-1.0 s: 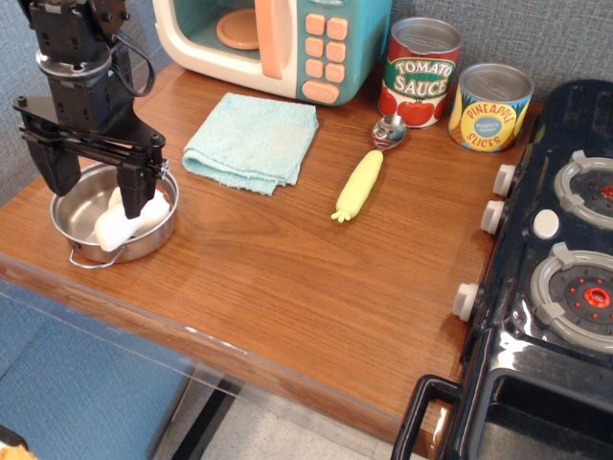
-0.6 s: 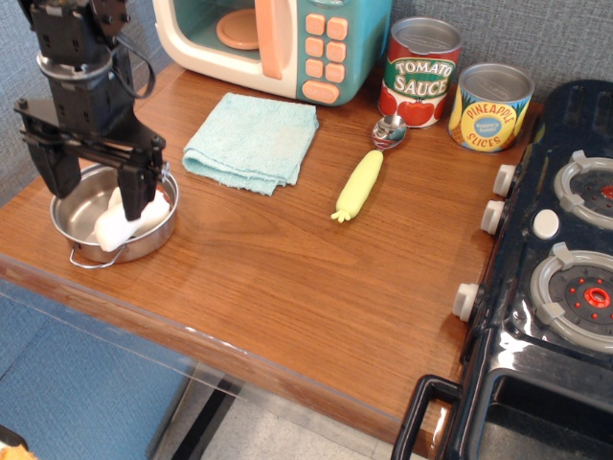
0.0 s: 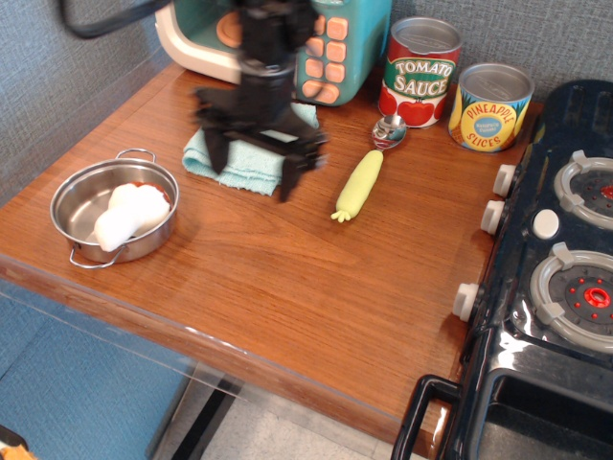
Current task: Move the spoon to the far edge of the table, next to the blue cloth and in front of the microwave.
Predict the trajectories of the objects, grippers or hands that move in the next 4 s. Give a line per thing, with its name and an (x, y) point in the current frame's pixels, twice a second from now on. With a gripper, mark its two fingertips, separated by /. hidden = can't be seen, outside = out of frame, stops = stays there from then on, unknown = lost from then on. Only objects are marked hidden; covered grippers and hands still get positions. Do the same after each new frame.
spoon with yellow-green handle: (367, 171) (367, 171) (367, 171) (352, 160) (278, 113) (135, 115) (77, 117) (117, 136) (127, 138)
black robot gripper: (218, 172)/(284, 200) (309, 166)/(375, 184) (312, 198)/(375, 215) (315, 196)/(352, 204) (239, 144)/(278, 156) (92, 145)/(125, 155) (33, 141)/(61, 151) (69, 158)/(103, 169) (65, 148)/(112, 165)

